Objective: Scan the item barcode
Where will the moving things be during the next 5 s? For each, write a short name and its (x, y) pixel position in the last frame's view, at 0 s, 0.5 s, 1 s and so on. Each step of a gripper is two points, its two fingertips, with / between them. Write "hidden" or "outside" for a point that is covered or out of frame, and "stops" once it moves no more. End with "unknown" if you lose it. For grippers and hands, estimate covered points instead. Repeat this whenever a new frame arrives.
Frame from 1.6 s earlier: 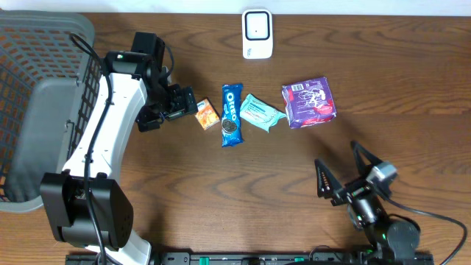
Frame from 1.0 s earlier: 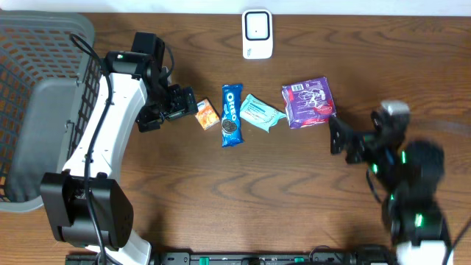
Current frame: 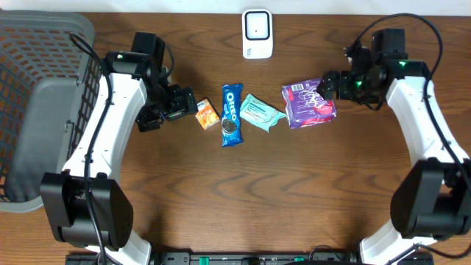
purple and pink packet: (309, 102) (308, 102) (306, 102) (337, 82) (384, 93) (363, 90) (344, 91) (329, 95) (318, 99) (318, 99) (315, 87)
robot's right gripper: (319, 89)/(350, 92) (319, 98)/(337, 99) (323, 103)/(323, 103) (351, 86)/(351, 86) (414, 93)/(414, 93) (357, 98)/(359, 98) (299, 83)/(322, 82) (335, 67)/(369, 77) (329, 95)/(355, 106) (323, 97)/(340, 105) (324, 104)/(325, 104)

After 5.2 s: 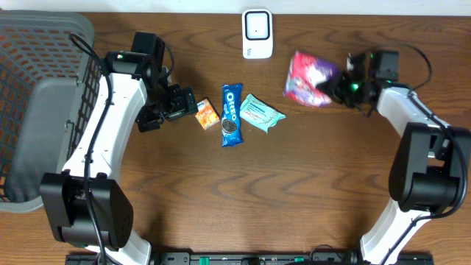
purple and pink packet: (312, 79) (283, 42) (277, 21) (307, 23) (387, 56) (433, 82) (443, 98) (454, 115) stops
robot's right gripper: (317, 83)/(317, 84) (274, 49)/(276, 50) (270, 25)/(272, 26) (291, 26)/(293, 27) (406, 60)/(408, 62) outside (466, 88)/outside (417, 42)/(435, 60) (286, 66)/(314, 65) (260, 100)/(275, 99) (258, 118)/(267, 117)

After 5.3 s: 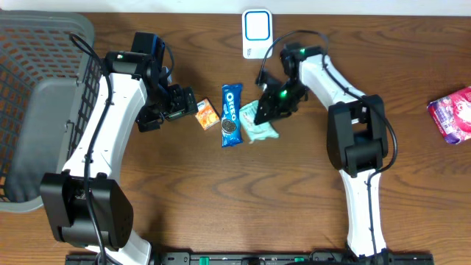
mint green wipes packet: (258, 121) (248, 129) (263, 110) (254, 107) (249, 90) (249, 42) (258, 18) (309, 31) (402, 64) (442, 84) hidden
robot's right gripper: (255, 124)/(262, 123) (250, 130)/(251, 130) (267, 112)/(267, 112) (267, 104)/(267, 104) (255, 103)/(255, 103) (252, 33)/(252, 33) (262, 14)/(262, 14) (320, 26)/(320, 26) (418, 56)/(418, 56) (440, 62)/(463, 76) (372, 57)/(387, 72)

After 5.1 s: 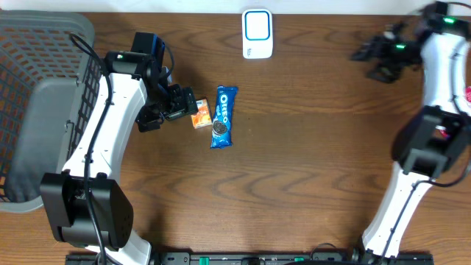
blue Oreo pack: (223, 116) (223, 116) (223, 116) (225, 113) (227, 109) (233, 89) (231, 81) (229, 71) (234, 62) (242, 51) (250, 37)
robot's right gripper: (349, 57)/(364, 72) (246, 85)/(266, 89) (221, 103)/(240, 106) (218, 123)/(226, 124) (223, 115)/(223, 115) (232, 83)/(232, 83) (229, 76)/(229, 76) (224, 65)/(224, 65) (232, 57)/(232, 57) (245, 46)/(245, 46) (270, 25)/(270, 25)

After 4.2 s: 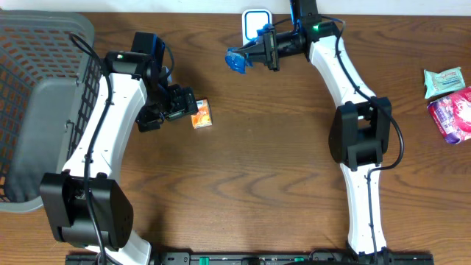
blue Oreo pack: (238, 59) (246, 45) (253, 31) (257, 21) (266, 25) (360, 29) (402, 52) (426, 80) (438, 91) stops
robot's right gripper: (235, 54)/(235, 54) (260, 37)/(260, 37) (269, 17)/(269, 17) (264, 13)/(264, 13) (273, 11)/(273, 11) (380, 4)/(380, 4) (454, 54)/(454, 54) (442, 70)/(460, 84) (403, 41)/(424, 60) (267, 54)/(291, 61) (211, 100)/(222, 102)

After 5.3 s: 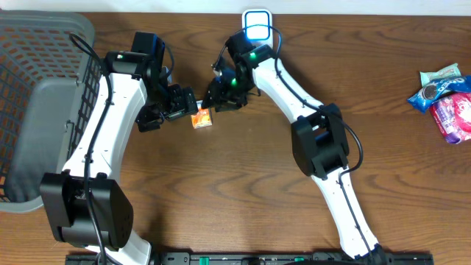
small orange packet: (201, 113) (197, 116) (215, 120) (248, 119) (251, 125) (249, 124) (248, 125) (246, 126) (247, 121) (249, 115) (254, 103)
robot's right gripper: (203, 107)/(214, 110) (203, 121)/(203, 121) (229, 125)/(229, 125) (256, 124)/(256, 124) (257, 126)/(263, 127) (252, 121)/(262, 124) (246, 117)/(254, 120) (245, 124)/(257, 127) (245, 125)/(258, 128) (249, 127)/(249, 127) (264, 101)/(264, 101)

